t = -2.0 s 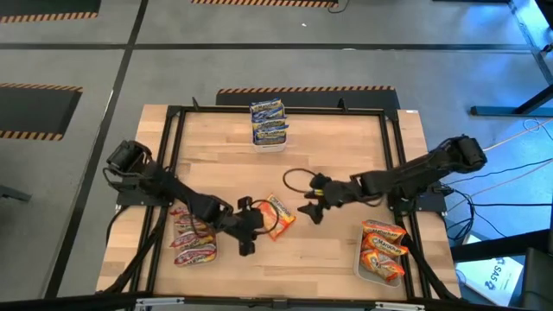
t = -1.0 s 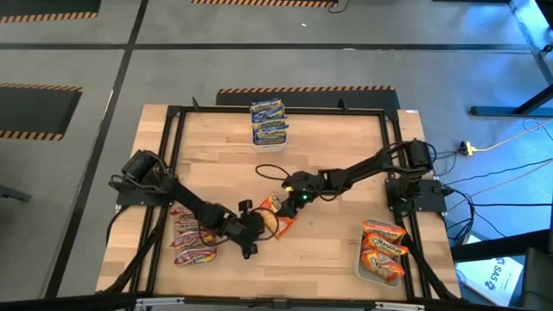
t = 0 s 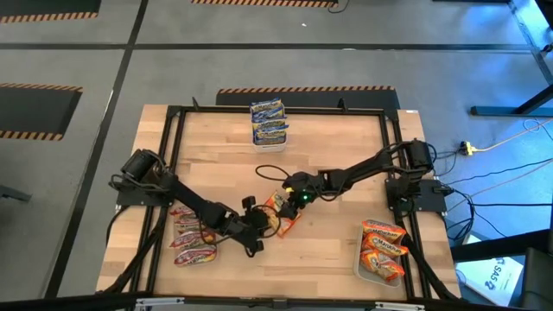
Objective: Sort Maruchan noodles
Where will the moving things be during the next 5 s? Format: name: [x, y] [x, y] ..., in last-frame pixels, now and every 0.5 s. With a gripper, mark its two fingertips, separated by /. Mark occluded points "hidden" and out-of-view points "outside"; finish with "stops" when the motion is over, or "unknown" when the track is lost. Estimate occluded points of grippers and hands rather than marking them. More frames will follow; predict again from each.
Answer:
orange Maruchan noodle packet: [280, 214] [281, 213] [282, 216] [316, 244] [366, 257] [378, 262] [377, 260] [375, 257] [377, 258] [380, 267] [380, 270]
robot's left gripper: [267, 219]/[269, 227] [267, 219]/[269, 227] [262, 226]/[263, 235] [260, 227]/[261, 236] [261, 226]/[262, 235] [263, 224]/[263, 232] [263, 223]/[264, 232] [263, 223]/[264, 232] [263, 223]/[264, 232] [263, 223]/[264, 232] [259, 212]/[259, 220]
robot's right gripper: [276, 216]/[283, 207] [273, 222]/[278, 215] [277, 222]/[279, 219] [315, 247]/[315, 242] [366, 265]/[367, 260] [387, 275]/[388, 269] [371, 269]/[372, 262] [368, 267]/[370, 261] [369, 269]/[372, 258] [380, 274]/[383, 255] [338, 239]/[342, 223]

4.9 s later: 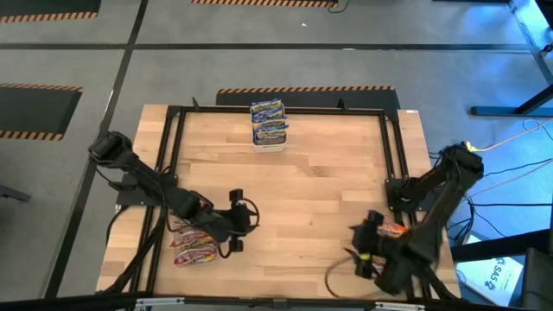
robot's left gripper: [261, 217]/[261, 226] [252, 188]/[252, 188] [244, 171]/[244, 172] [231, 165]/[231, 165] [225, 168]/[225, 168] stops
robot's right gripper: [343, 247]/[348, 228] [318, 210]/[318, 201] [316, 187]/[316, 181] [332, 178]/[332, 177] [342, 170]/[342, 170] [346, 167]/[346, 166] stops

